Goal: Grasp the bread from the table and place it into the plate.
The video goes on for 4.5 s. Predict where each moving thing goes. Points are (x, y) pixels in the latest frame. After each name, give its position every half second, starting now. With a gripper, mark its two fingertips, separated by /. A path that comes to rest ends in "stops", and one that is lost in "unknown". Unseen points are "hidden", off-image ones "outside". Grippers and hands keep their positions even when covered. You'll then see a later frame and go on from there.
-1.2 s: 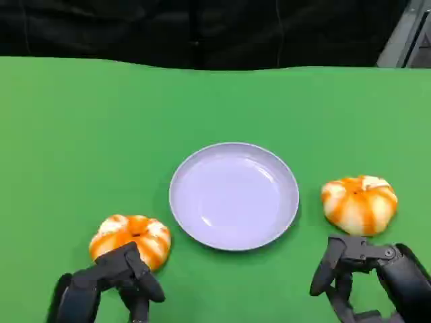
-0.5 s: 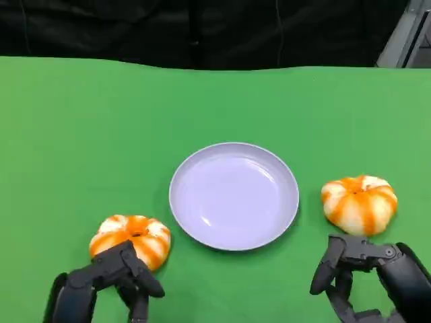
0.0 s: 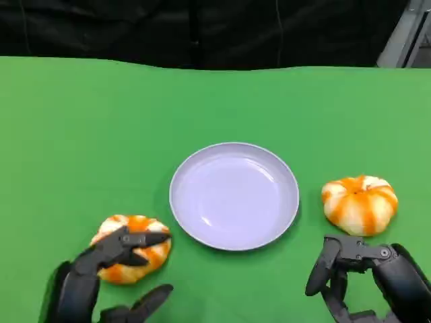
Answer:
orange and white striped bread: (130, 248) (130, 248) (129, 247) (129, 234) (140, 204) (175, 176) (224, 197) (235, 205) stops
left gripper: (170, 287)/(169, 236) (154, 281)/(153, 220) (140, 277)/(143, 218) (137, 264)/(142, 219) (151, 236)/(153, 193) (184, 211)/(189, 168) (199, 216)/(224, 166) (200, 221)/(234, 162) (179, 251)/(212, 204) (154, 288)/(184, 258)

